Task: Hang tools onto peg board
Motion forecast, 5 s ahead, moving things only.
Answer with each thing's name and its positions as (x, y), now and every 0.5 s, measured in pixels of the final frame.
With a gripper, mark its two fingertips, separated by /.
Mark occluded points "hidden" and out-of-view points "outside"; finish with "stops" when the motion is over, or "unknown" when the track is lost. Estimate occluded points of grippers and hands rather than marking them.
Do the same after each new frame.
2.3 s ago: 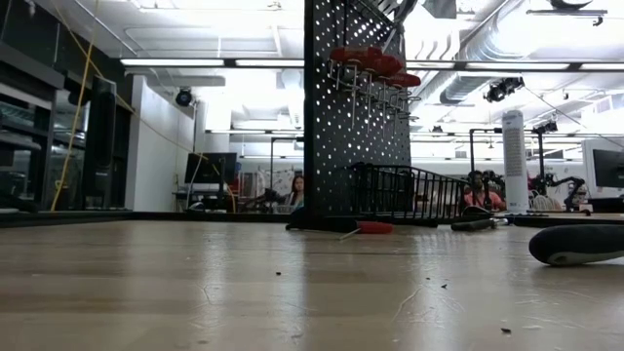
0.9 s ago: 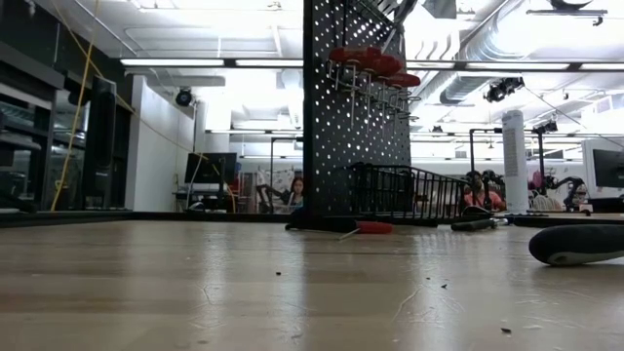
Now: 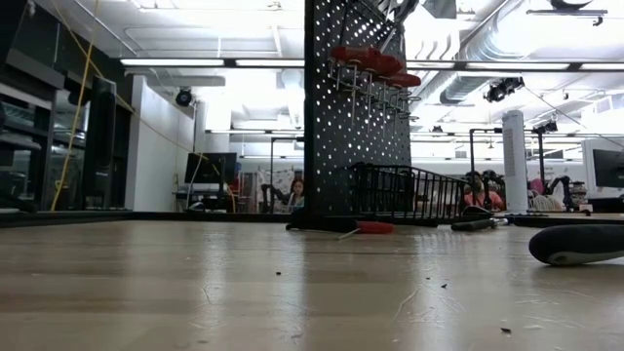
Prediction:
red T-handle hex key: hidden hidden hidden (474, 9) (450, 23) (426, 36) (416, 40) (416, 38) (410, 59) (408, 81) (410, 87)
robot's left gripper: outside outside outside (371, 41)/(371, 41) (303, 55)/(303, 55) (264, 87)/(264, 87) (257, 100)/(257, 100) (267, 100)/(267, 100) (274, 93)/(274, 93) (278, 86)/(278, 86) (273, 85)/(273, 85)
robot's right gripper: outside outside outside (471, 14)/(473, 16) (437, 19)/(438, 20) (417, 40)/(418, 42) (415, 34)/(416, 37) (413, 33)/(415, 35) (402, 57)/(403, 59) (406, 70)/(407, 72) (416, 52)/(420, 63)

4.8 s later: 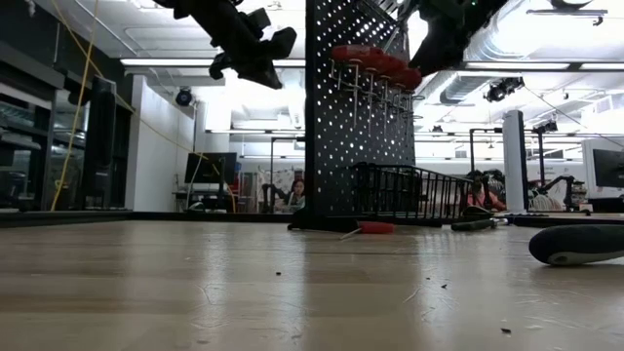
red T-handle hex key: (372, 229) (372, 229) (372, 229) (376, 229) (379, 229) (382, 229) (382, 229) (380, 229) (379, 230) (364, 240) (331, 248)
robot's left gripper: (278, 87)/(278, 87) (252, 105)/(252, 105) (324, 185)/(324, 185) (364, 203)/(377, 199) (354, 252)/(370, 248) (341, 284)/(341, 284) (363, 185)/(363, 185) (382, 189)/(382, 189) (387, 217)/(387, 217) (380, 232)/(380, 232) (356, 153)/(356, 153)
robot's right gripper: (410, 67)/(414, 78) (440, 31)/(442, 43) (479, 35)/(488, 52) (487, 32)/(494, 47) (500, 11)/(504, 29) outside/(516, 15) (523, 7)/(523, 9) (520, 10)/(520, 10) (520, 10)/(520, 10) outside outside

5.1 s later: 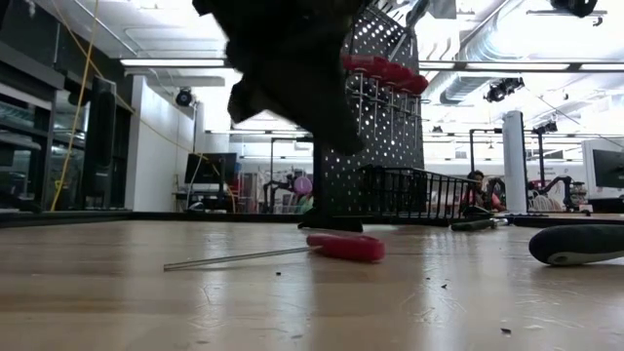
red T-handle hex key: (324, 250) (324, 250) (324, 250) (312, 246) (327, 78) hidden hidden hidden (253, 182) (173, 275) (150, 288)
robot's left gripper: (358, 151)/(358, 151) (317, 206)/(340, 194) (302, 255)/(329, 250) (287, 278)/(287, 278) (319, 98)/(319, 98) outside outside outside outside (232, 56)/(232, 54) (231, 121)/(162, 105)

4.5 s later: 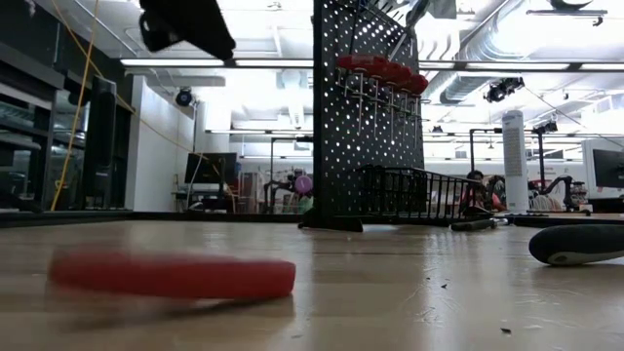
red T-handle hex key: (173, 275) (150, 288) (145, 293) (218, 234) (264, 49) hidden hidden hidden hidden hidden hidden
robot's left gripper: (232, 56)/(232, 54) (231, 121)/(162, 105) (192, 259)/(95, 264) (159, 325)/(158, 326) (272, 36)/(272, 36) outside outside outside outside outside (231, 10)/(231, 10)

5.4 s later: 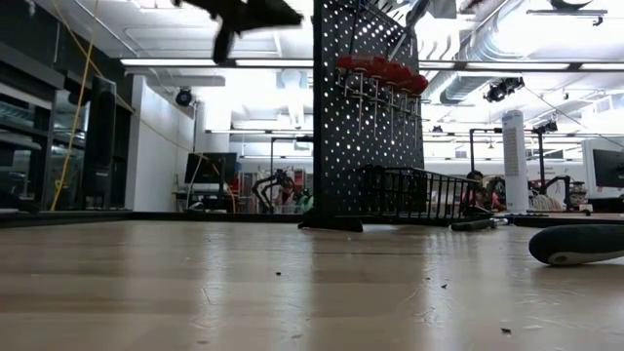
red T-handle hex key: (415, 93) (415, 93) (415, 93) (415, 93) (415, 93) (415, 93) (415, 93) (415, 93) (415, 93) (415, 93) (403, 90)
red T-handle hex key: (475, 3) (486, 21) (480, 36) (454, 48) (443, 65) (431, 82) (431, 95) (432, 99) (433, 100) (433, 99) (425, 96)
black pegboard with basket: (370, 108) (370, 108) (370, 108) (370, 108) (370, 108) (370, 108) (370, 108) (370, 108) (370, 108) (370, 108) (355, 108)
robot's left gripper: (300, 18)/(300, 18) (300, 30)/(300, 30) (275, 69)/(275, 69) (274, 72)/(274, 72) (274, 72)/(274, 72) (274, 72)/(274, 72) (272, 73)/(272, 73) (277, 84)/(277, 84) (282, 81)/(282, 81) (316, 75)/(316, 75) (308, 86)/(308, 86)
robot's right gripper: outside (485, 23)/(487, 26) (456, 28)/(458, 31) (446, 41)/(449, 43) (432, 54)/(435, 55) (421, 74)/(425, 76) (433, 67)/(445, 71) (448, 67)/(449, 68) (414, 99)/(414, 99) (411, 96)/(411, 96) (412, 93)/(412, 93)

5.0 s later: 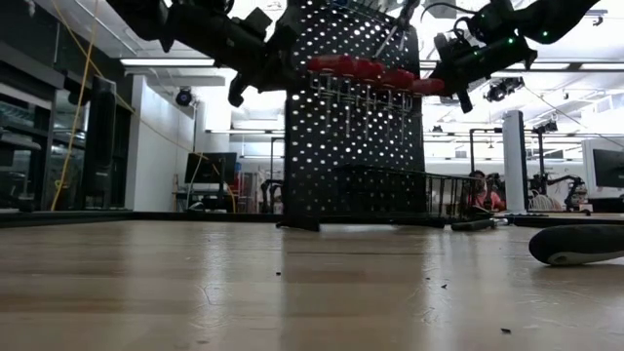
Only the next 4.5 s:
red T-handle hex key: (403, 90) (380, 86) (353, 83) (345, 82) stops
red T-handle hex key: (425, 96) (407, 88) (380, 83) (374, 81) stops
black pegboard with basket: (355, 108) (334, 107) (317, 105) (312, 105) stops
black-handled pliers: (479, 224) (479, 224) (479, 224) (479, 224) (479, 224) (479, 224) (479, 224) (481, 225) (505, 215) (504, 222)
robot's left gripper: (308, 86)/(308, 86) (277, 98)/(277, 98) (249, 102)/(249, 102) (234, 100)/(234, 100) (222, 112)/(222, 112) (219, 118)/(219, 118) (217, 115)/(217, 115) (216, 114)/(216, 114) (217, 99)/(217, 99) (218, 98)/(218, 98)
robot's right gripper: (412, 93)/(412, 93) (402, 87)/(402, 87) (391, 82)/(391, 82) (397, 85)/(397, 85) (468, 134)/(468, 134) (478, 191)/(510, 195) (473, 225)/(505, 227) (489, 239)/(502, 238) (512, 200)/(512, 200) (509, 172)/(509, 172)

